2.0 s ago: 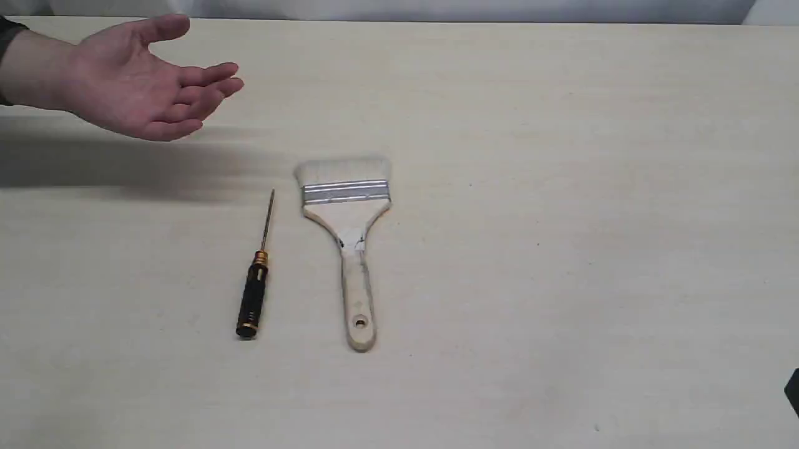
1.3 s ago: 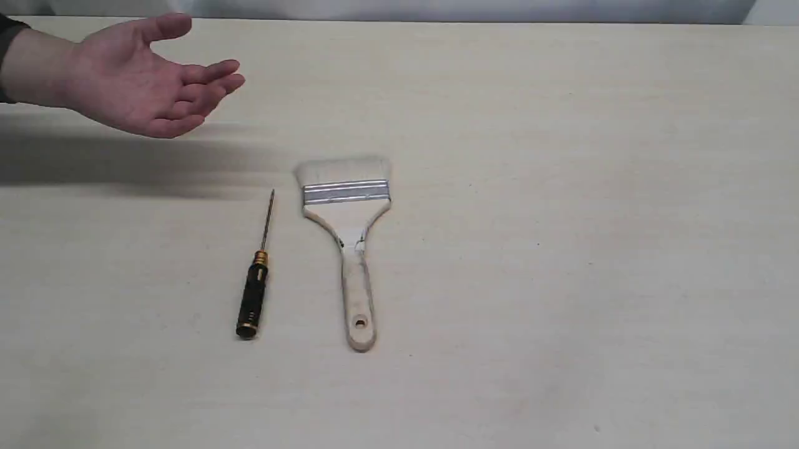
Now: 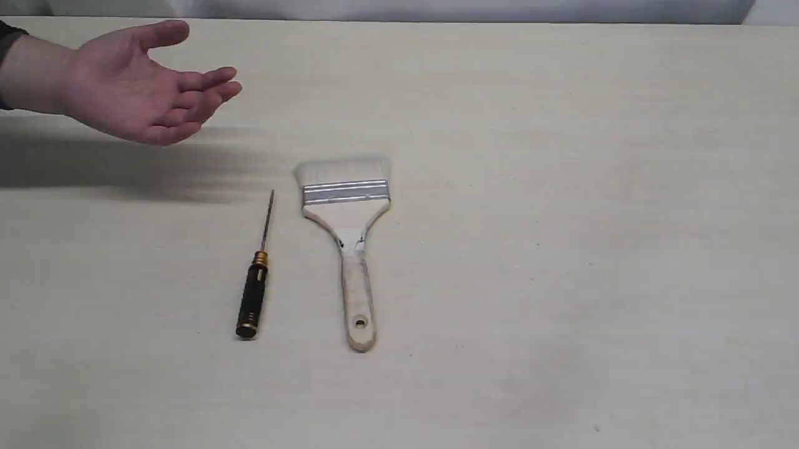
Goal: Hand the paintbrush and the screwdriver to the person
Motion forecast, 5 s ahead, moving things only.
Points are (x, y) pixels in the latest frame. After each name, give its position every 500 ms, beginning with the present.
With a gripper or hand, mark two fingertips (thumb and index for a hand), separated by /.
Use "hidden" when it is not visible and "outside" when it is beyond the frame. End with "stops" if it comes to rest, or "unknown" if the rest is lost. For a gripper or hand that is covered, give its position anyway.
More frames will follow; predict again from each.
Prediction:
wide wooden paintbrush: (350, 239) (350, 239) (350, 239) (350, 239) (350, 239) (347, 232) (327, 175) (123, 73) (136, 157) hidden hidden
person's hand: (186, 29)/(233, 72) (187, 33)/(235, 76) (189, 37)/(236, 79) (190, 41)/(237, 82) (190, 51)/(236, 93) (191, 60)/(235, 102) (192, 59)/(236, 102) (185, 69)/(241, 117) (175, 106)/(228, 157) outside outside
robot's right gripper: outside outside (447, 195)/(496, 164) (346, 214)/(396, 191) (329, 258)/(377, 238) (332, 266)/(371, 249) (322, 208)/(351, 191) (106, 100)/(145, 80) (146, 187)/(194, 151) (190, 149)/(254, 117) (218, 234)/(273, 202)

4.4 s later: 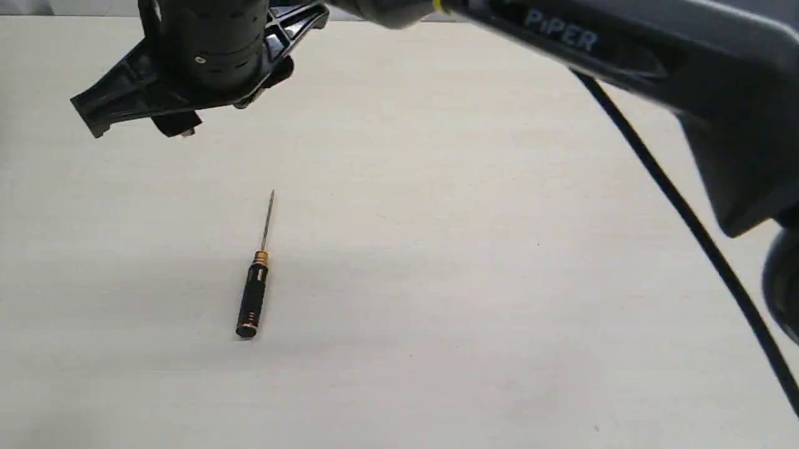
black and gold screwdriver: (257, 274) (256, 272) (255, 269) (255, 267) (205, 181) (178, 131) (106, 154) hidden hidden hidden hidden
person's hand: outside outside outside (222, 21)/(270, 75) (208, 56)/(260, 118) (201, 84)/(251, 155) (112, 130)/(145, 185) outside outside outside outside
robot's right gripper: (176, 135)/(239, 103) (209, 215)/(266, 183) (235, 300)/(284, 268) (253, 284)/(271, 270) (164, 122)/(186, 108) (178, 158)/(198, 143) (221, 116)/(240, 102) outside (423, 177)/(429, 172) (594, 223)/(599, 218) outside

